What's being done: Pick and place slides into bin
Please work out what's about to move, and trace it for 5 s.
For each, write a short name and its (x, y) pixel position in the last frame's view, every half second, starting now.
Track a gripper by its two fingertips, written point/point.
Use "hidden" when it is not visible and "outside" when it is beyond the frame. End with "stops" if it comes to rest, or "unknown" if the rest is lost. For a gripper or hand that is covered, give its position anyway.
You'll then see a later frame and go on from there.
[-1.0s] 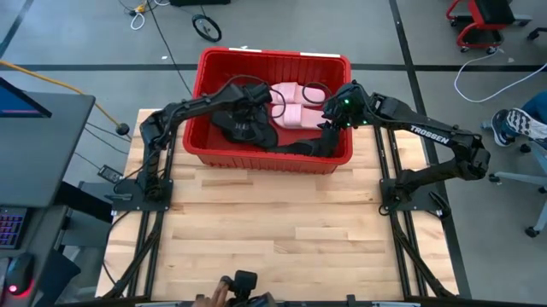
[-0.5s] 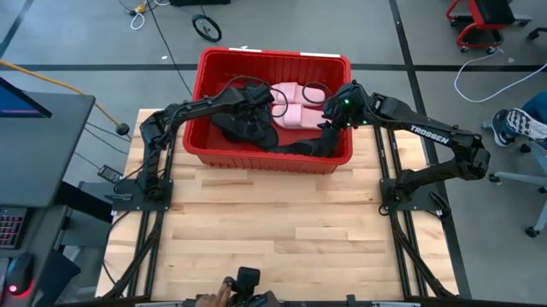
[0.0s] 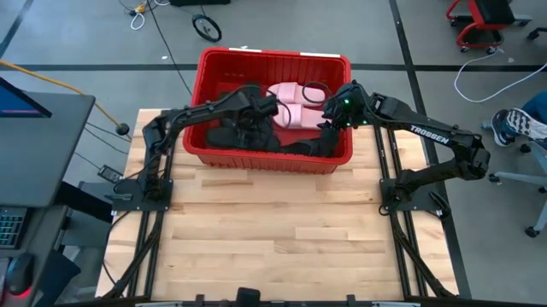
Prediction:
robot's left gripper: (245, 126)/(245, 126) (249, 131)/(249, 134) (244, 126)/(245, 136) (240, 98)/(246, 107) (190, 115)/(198, 121) (198, 139)/(201, 145) (190, 143)/(192, 148) (195, 152)/(196, 156) (207, 161)/(207, 163) (212, 180)/(211, 182) (213, 182)/(212, 184)
robot's right gripper: (317, 125)/(322, 117) (317, 126)/(322, 117) (318, 126)/(322, 117) (337, 147)/(337, 137) (351, 179)/(346, 170) (352, 197)/(345, 187) (344, 198)/(339, 189) (336, 189)/(334, 180) (336, 189)/(334, 181) (336, 189)/(334, 181) (342, 186)/(339, 177)

